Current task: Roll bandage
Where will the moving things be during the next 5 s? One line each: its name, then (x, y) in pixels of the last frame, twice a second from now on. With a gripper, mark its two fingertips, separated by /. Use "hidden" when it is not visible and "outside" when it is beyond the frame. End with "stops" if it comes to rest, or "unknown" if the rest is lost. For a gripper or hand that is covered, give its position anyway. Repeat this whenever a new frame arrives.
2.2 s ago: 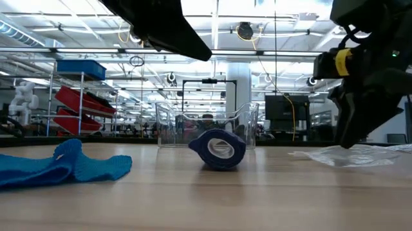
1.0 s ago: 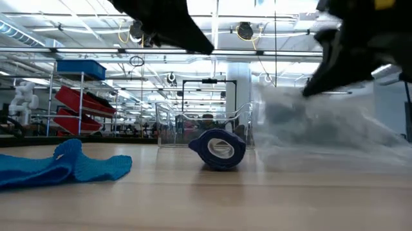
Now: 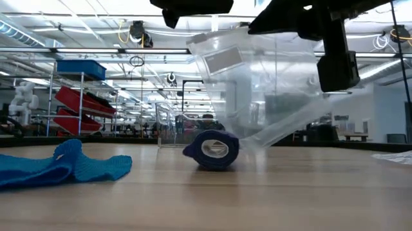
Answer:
clear zipper bag: (267, 89) (270, 85) (274, 85) (269, 82) (269, 81) (256, 60) (233, 52) (230, 81) (210, 98) (206, 103) (206, 103)
robot's left gripper: (229, 8)/(230, 5) (230, 16)/(231, 12) (232, 39)/(238, 30) (236, 33)/(240, 27) (232, 46)/(233, 43) (227, 39)/(227, 39) (215, 13)/(215, 13) (206, 45)/(206, 45) (188, 66)/(188, 66) (186, 69)/(186, 69) (185, 69)/(185, 69)
robot's right gripper: (251, 30)/(251, 30) (253, 26)/(253, 26) (253, 26)/(253, 26) (256, 24)/(256, 24) (256, 24)/(256, 24) (251, 35)/(251, 35) (236, 55)/(236, 55) (241, 38)/(243, 42) (254, 140)/(250, 126) (220, 155)/(220, 130) (224, 149)/(223, 124)

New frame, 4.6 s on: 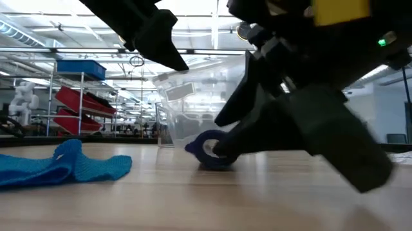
clear zipper bag: (206, 103) (206, 103) (205, 105) (203, 107) (203, 107) (204, 108) (206, 106) (209, 103) (211, 99) (214, 96) (218, 93)
dark blue bandage roll: (213, 149) (221, 147) (219, 145) (217, 142) (225, 89) (230, 42) (228, 43) (227, 58) (226, 73) (231, 84) (235, 94)
robot's left gripper: (186, 69)/(186, 69) (186, 69)/(186, 69) (186, 71)/(186, 71) (186, 73)/(186, 73) (184, 75)/(184, 75) (185, 75)/(185, 75) (188, 73)/(188, 73) (193, 71)/(193, 71) (201, 65)/(201, 65) (214, 43)/(214, 43) (227, 19)/(227, 19)
robot's right gripper: (218, 148)/(219, 124) (230, 149)/(228, 125) (228, 145)/(227, 128) (226, 139)/(226, 139) (252, 71)/(252, 71) (249, 15)/(249, 15) (245, 33)/(245, 33) (254, 49)/(254, 49) (242, 52)/(242, 52) (242, 52)/(242, 51) (243, 65)/(244, 64)

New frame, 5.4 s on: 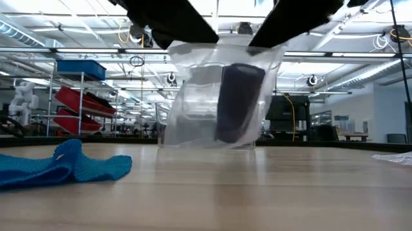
clear zipper bag: (220, 91) (237, 98) (243, 88) (252, 77) (236, 68) (222, 61) (224, 62) (225, 63) (227, 63) (225, 62) (224, 65)
dark blue bandage roll: (239, 103) (245, 111) (254, 100) (265, 85) (243, 78) (226, 72) (228, 74) (229, 76) (229, 74) (228, 77) (227, 85)
robot's left gripper: (214, 40)/(214, 40) (210, 47)/(210, 47) (214, 42)/(214, 42) (221, 21)/(221, 21) (211, 40)/(211, 40) outside outside (196, 7)/(196, 6) (198, 10)/(198, 10) (196, 13)/(196, 13) (198, 16)/(198, 16)
robot's right gripper: (250, 53)/(251, 50) (277, 18)/(265, 19) (283, 38)/(263, 33) (276, 56)/(268, 52) (273, 46)/(273, 46) (269, 40)/(269, 40) (264, 36)/(264, 36) (252, 19)/(250, 21) (247, 10)/(245, 15) (243, 10)/(243, 15) (250, 3)/(252, 12)

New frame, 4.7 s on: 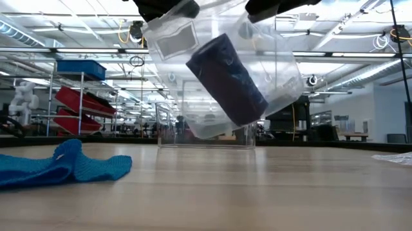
clear zipper bag: (222, 62) (226, 67) (229, 73) (234, 74) (238, 61) (239, 62) (239, 62) (241, 60) (247, 62) (263, 66) (260, 81)
dark blue bandage roll: (227, 80) (227, 89) (226, 99) (229, 106) (232, 88) (229, 88) (229, 88) (231, 86) (232, 87) (251, 88) (243, 108)
robot's left gripper: (196, 13)/(196, 13) (198, 16)/(198, 16) (202, 9)/(200, 1) (176, 15)/outside (161, 40)/(156, 32) (167, 25)/(163, 20) (165, 24)/(164, 22) (164, 24)/(164, 24) (165, 23)/(165, 23) (168, 19)/(168, 19) (178, 31)/(178, 31)
robot's right gripper: (250, 13)/(251, 20) outside/(249, 6) (248, 3)/(248, 3) (251, 8)/(251, 8) outside outside outside outside outside outside outside

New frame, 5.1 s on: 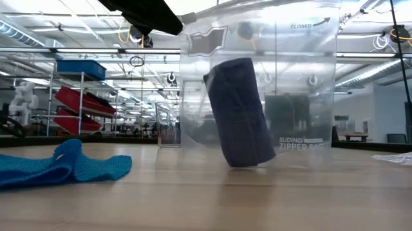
clear zipper bag: (259, 85) (256, 86) (257, 87) (259, 87) (267, 82) (276, 77) (276, 77) (269, 74) (269, 78) (259, 89) (246, 79)
dark blue bandage roll: (239, 113) (240, 114) (244, 115) (249, 114) (258, 109) (266, 103) (265, 103) (256, 103) (248, 102) (252, 110) (229, 99)
robot's left gripper: (179, 30)/(179, 30) (179, 30)/(179, 30) (179, 31)/(179, 31) (176, 34)/(176, 34) (178, 36)/(178, 36) (193, 33)/(187, 24) (210, 33)/(206, 22) (204, 25)/(204, 25) (208, 19)/(208, 19) (204, 25)/(204, 25) (204, 23)/(204, 23)
robot's right gripper: outside (181, 24)/(187, 33) (184, 29)/(184, 29) (192, 34)/(192, 34) (207, 20)/(207, 20) (204, 18)/(204, 18) (203, 16)/(203, 16) (200, 8)/(200, 9) outside/(223, 0) (249, 21)/(248, 21) (264, 10)/(264, 11)

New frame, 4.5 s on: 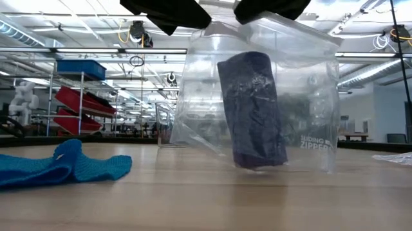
clear zipper bag: (259, 89) (246, 79) (233, 69) (233, 65) (224, 65) (220, 65) (216, 65) (221, 65) (211, 57) (211, 55) (202, 55)
dark blue bandage roll: (252, 110) (229, 99) (206, 88) (207, 85) (201, 90) (198, 90) (194, 89) (197, 89) (188, 79) (188, 76) (179, 77)
robot's left gripper: (204, 25)/(204, 25) (204, 23)/(204, 23) (190, 3)/(190, 3) outside outside outside outside outside outside outside outside
robot's right gripper: (249, 21)/(248, 21) (264, 10)/(264, 11) (273, 16)/(273, 16) (273, 3)/(272, 4) outside (229, 2)/(230, 10) (235, 9)/(235, 10) (259, 12)/(259, 13) (284, 15)/(283, 16) (295, 6)/(295, 8) (291, 1)/(289, 5)

